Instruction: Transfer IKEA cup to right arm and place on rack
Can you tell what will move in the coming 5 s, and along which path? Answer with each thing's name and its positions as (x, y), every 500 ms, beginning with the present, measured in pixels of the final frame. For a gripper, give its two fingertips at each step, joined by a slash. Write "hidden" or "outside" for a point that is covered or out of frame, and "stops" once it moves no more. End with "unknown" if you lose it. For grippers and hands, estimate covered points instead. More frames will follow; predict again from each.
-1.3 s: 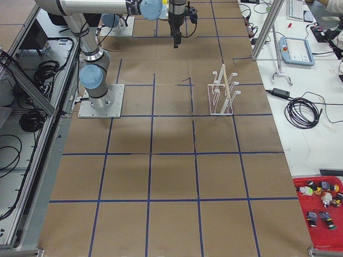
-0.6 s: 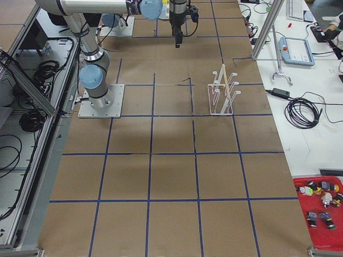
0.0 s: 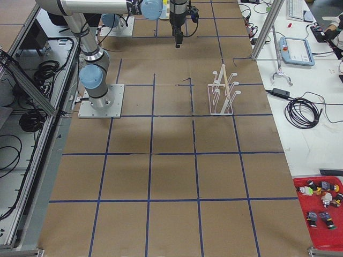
robot's left gripper: outside outside outside outside outside (183, 4)/(183, 10) (180, 8)/(181, 13) (180, 8)/(180, 14) (179, 9)/(179, 11) (181, 7)/(181, 7) outside

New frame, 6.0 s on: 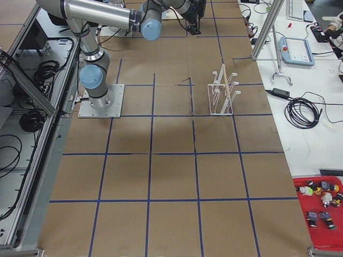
robot's left gripper: outside outside outside outside (208, 9)/(208, 9) (203, 14)/(202, 14) stops
robot's right gripper: (203, 18)/(200, 34) (203, 10)/(196, 27) (203, 11)/(194, 26) (204, 14)/(195, 27) (205, 10)/(196, 23) (209, 9)/(200, 22) (211, 10)/(202, 23) (212, 10)/(203, 22) (213, 9)/(204, 21) (213, 9)/(205, 20) (212, 9)/(206, 19)

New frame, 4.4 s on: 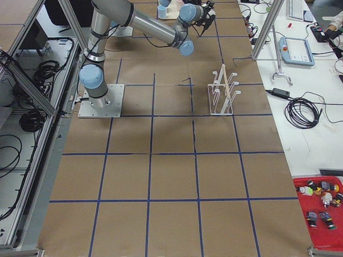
white cup: (210, 14) (210, 14) (210, 14) (214, 17) (218, 19) (226, 25) (233, 38) (241, 50) (242, 59) (240, 66) (236, 74)
robot's left gripper: (202, 14)/(202, 14) (202, 14)/(202, 14) (203, 13)/(202, 14) (205, 13)/(200, 15) (207, 6)/(197, 10) outside outside outside outside/(213, 1) outside outside
robot's right gripper: (213, 8)/(205, 20) (212, 9)/(206, 19) (212, 9)/(206, 19) (213, 9)/(206, 19) (217, 12)/(210, 22) (229, 18)/(225, 30) (238, 30)/(240, 41) (244, 44)/(247, 54) (244, 57)/(247, 66) (241, 63)/(244, 72) (238, 64)/(241, 75)

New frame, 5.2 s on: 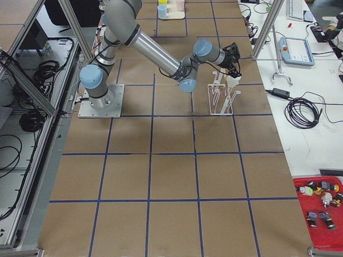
robot's left gripper: outside outside outside outside (166, 0)/(166, 6) (164, 6)/(164, 12) (162, 8)/(162, 13) (161, 12)/(161, 13) (162, 9)/(162, 10) outside outside
robot's right gripper: (238, 62)/(241, 75) (243, 53)/(247, 65) (240, 35)/(241, 50) (233, 20)/(230, 36) (230, 16)/(226, 32) stops

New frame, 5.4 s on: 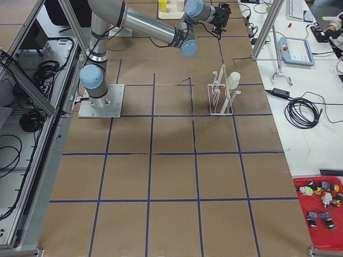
robot's left gripper: outside outside outside outside outside (212, 6)/(212, 6) stops
robot's right gripper: (230, 15)/(225, 31) (231, 14)/(226, 30) (231, 14)/(226, 30) (231, 13)/(226, 29) (230, 8)/(222, 23) (225, 5)/(217, 19) (222, 7)/(215, 21) (218, 7)/(211, 21) (216, 6)/(209, 20) (218, 3)/(211, 17) (220, 2)/(213, 16)

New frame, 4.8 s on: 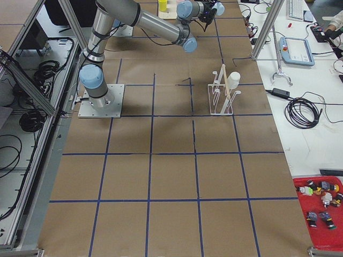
light blue cup: (218, 9) (218, 9) (218, 9) (218, 10) (218, 10) (218, 10) (222, 13) (227, 17) (232, 22) (237, 39) (242, 56)
robot's left gripper: (211, 8)/(211, 8) (211, 8)/(211, 8) (211, 8)/(211, 8) (211, 7)/(211, 7) (213, 6)/(210, 7) (215, 5)/(207, 6) outside outside outside outside outside
robot's right gripper: (219, 3)/(213, 16) (220, 2)/(214, 16) (220, 5)/(215, 15) (219, 5)/(214, 15) (219, 4)/(215, 14) (220, 4)/(215, 14) (223, 7)/(218, 17) (231, 11)/(227, 22) (232, 16)/(230, 28) (235, 28)/(237, 39) (242, 48)/(247, 58)

